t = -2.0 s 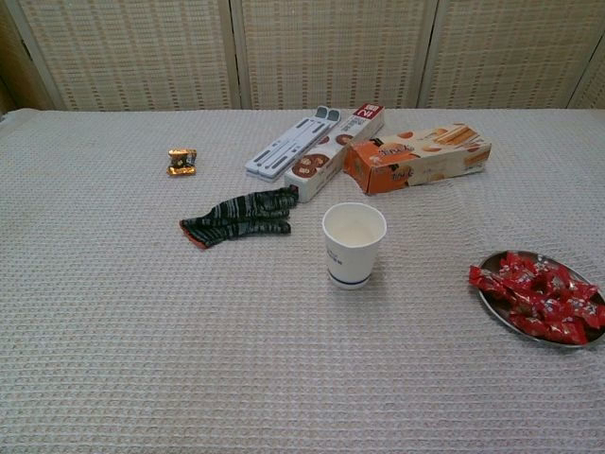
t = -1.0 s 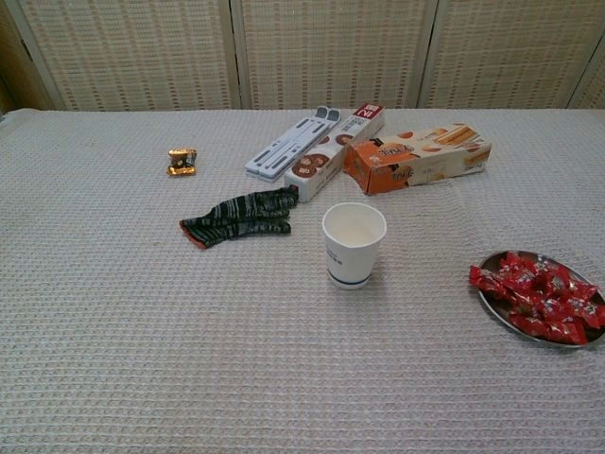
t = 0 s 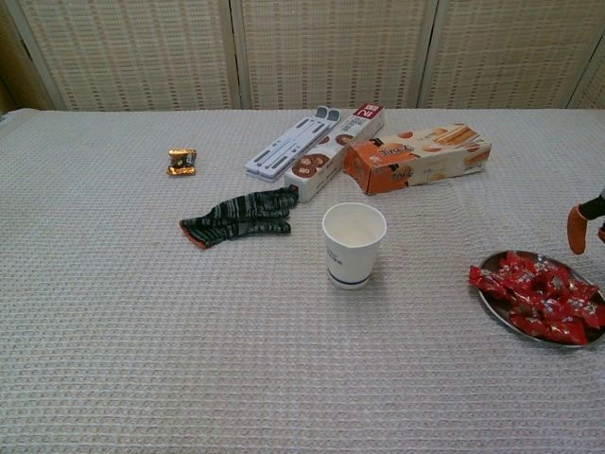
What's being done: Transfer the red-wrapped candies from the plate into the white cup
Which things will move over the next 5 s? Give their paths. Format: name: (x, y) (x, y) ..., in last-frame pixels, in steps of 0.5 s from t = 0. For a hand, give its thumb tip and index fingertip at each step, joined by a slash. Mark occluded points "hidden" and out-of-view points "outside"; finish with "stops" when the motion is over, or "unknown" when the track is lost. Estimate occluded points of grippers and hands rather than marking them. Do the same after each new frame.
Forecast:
red-wrapped candy: (559, 282) (560, 283) (567, 285) (566, 263) (509, 223) (422, 208) (382, 208) (358, 206) hidden hidden hidden
five-fingered robot hand: (603, 290)/(578, 252) (578, 298)/(563, 270) (576, 295)/(570, 277) (573, 271)/(572, 255) (514, 232)/(513, 215) (426, 217)/(425, 200) (388, 216)/(386, 199) (366, 211)/(362, 195) (383, 215)/(350, 172) (498, 269)/(461, 225) (527, 291)/(490, 253)

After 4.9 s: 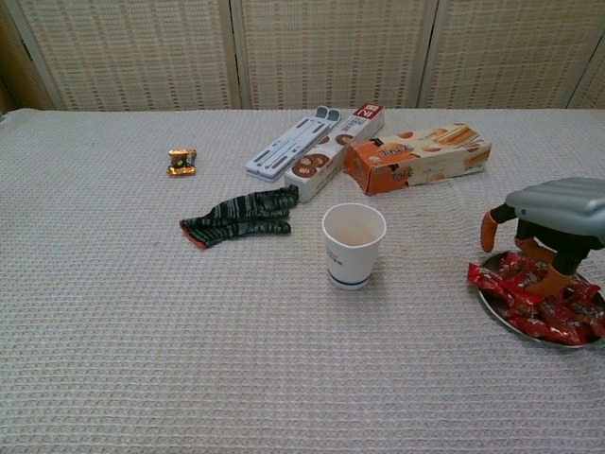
red-wrapped candy: (518, 276) (518, 276) (527, 278) (533, 274) (489, 228) (414, 202) (367, 204) (356, 226) (355, 248) stops
red-wrapped candy: (580, 291) (580, 291) (580, 291) (578, 289) (571, 286) stops
five-fingered robot hand: (527, 290)/(487, 250) (531, 294)/(501, 264) (536, 291)/(512, 269) (537, 283)/(525, 265) (490, 237)/(484, 220) (414, 212)/(410, 194) (367, 214)/(363, 195) (362, 219)/(346, 190) (399, 230)/(367, 185) (481, 272)/(443, 229) (529, 305)/(491, 263)

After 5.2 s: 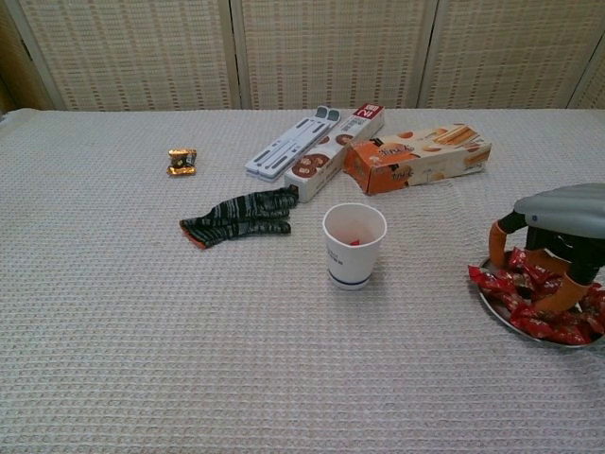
red-wrapped candy: (532, 305) (537, 304) (539, 301) (541, 297) (532, 274) (463, 216) (375, 204) (366, 238) (367, 245) stops
five-fingered robot hand: (534, 308)/(497, 267) (542, 317)/(502, 276) (542, 316)/(511, 283) (541, 307)/(525, 289) (530, 282)/(521, 266) (459, 224)/(450, 210) (370, 213)/(365, 198) (369, 226)/(351, 203) (449, 234)/(416, 192) (569, 275)/(521, 222) (603, 295)/(544, 240)

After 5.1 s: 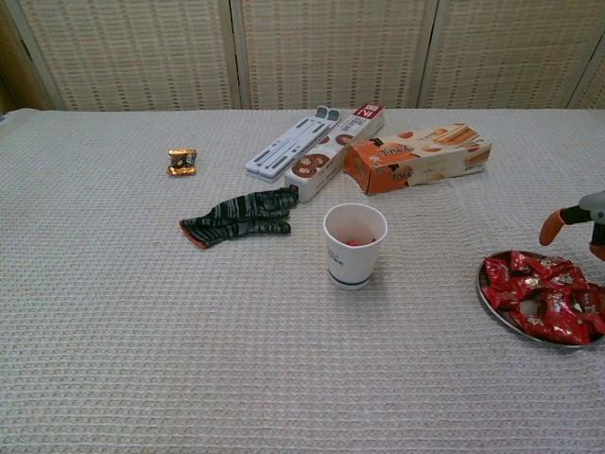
red-wrapped candy: (549, 268) (554, 271) (565, 279) (576, 280) (575, 260) (516, 217) (414, 197) (385, 195) (375, 195) (346, 240) (345, 239)
red-wrapped candy: (568, 281) (570, 283) (578, 294) (582, 297) (580, 277) (524, 236) (420, 218) (390, 215) (380, 214) (373, 223) (360, 232)
red-wrapped candy: (524, 262) (526, 260) (533, 263) (539, 265) stops
red-wrapped candy: (592, 302) (592, 302) (594, 309) (595, 310) (583, 306) (579, 304) stops
five-fingered robot hand: (603, 298)/(544, 243) (603, 307)/(548, 260) (603, 310)/(559, 274) (603, 306)/(574, 275) (588, 287)/(573, 255) (525, 247)/(514, 211) (422, 229)/(413, 192) (392, 224)/(384, 190) (382, 222)/(374, 189) (377, 231)/(371, 207) (378, 232)/(366, 199)

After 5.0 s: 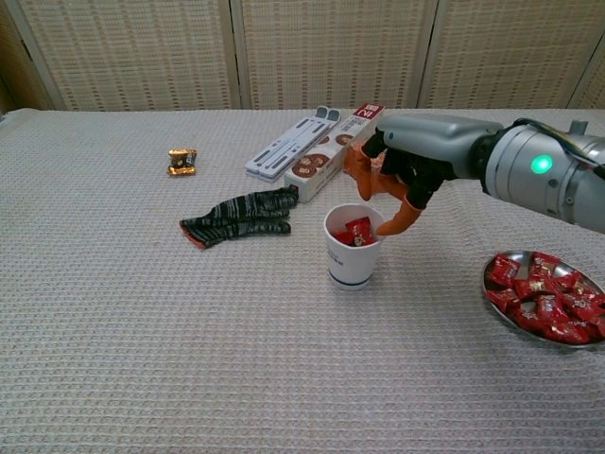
red-wrapped candy: (543, 265) (543, 265) (546, 266) (553, 269) (573, 280) (565, 261) (508, 216) (403, 195) (369, 200) (356, 200) (351, 199)
red-wrapped candy: (579, 304) (579, 304) (574, 300) (572, 295) (582, 296) (568, 274) (511, 229) (403, 208) (368, 214) (359, 222) (357, 226)
five-fingered robot hand: (378, 232)/(366, 199) (541, 275)/(496, 228) (580, 299)/(529, 250) (580, 312)/(535, 269) (576, 310)/(560, 287) (553, 285)/(551, 270) (495, 242)/(492, 227) (391, 220)/(389, 205) (356, 226)/(355, 211) (349, 233)/(342, 210) (349, 239)/(337, 209)

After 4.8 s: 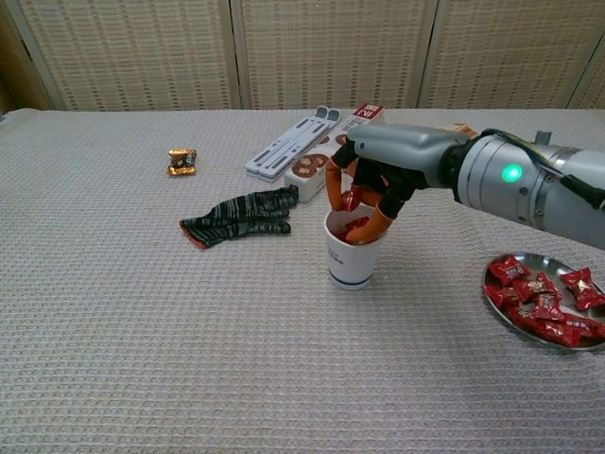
round metal plate: (549, 301) (549, 301) (549, 301) (549, 301) (549, 301) (555, 306) (557, 307) stops
red-wrapped candy: (351, 199) (351, 209) (351, 229) stops
five-fingered robot hand: (348, 237)/(337, 208) (347, 241)/(333, 208) (377, 250)/(352, 210) (477, 270)/(439, 225) (539, 298)/(487, 245) (553, 313)/(500, 258) (562, 309)/(508, 254) (582, 323)/(530, 268) (582, 325)/(540, 280) (588, 324)/(564, 293) (592, 322)/(574, 296)

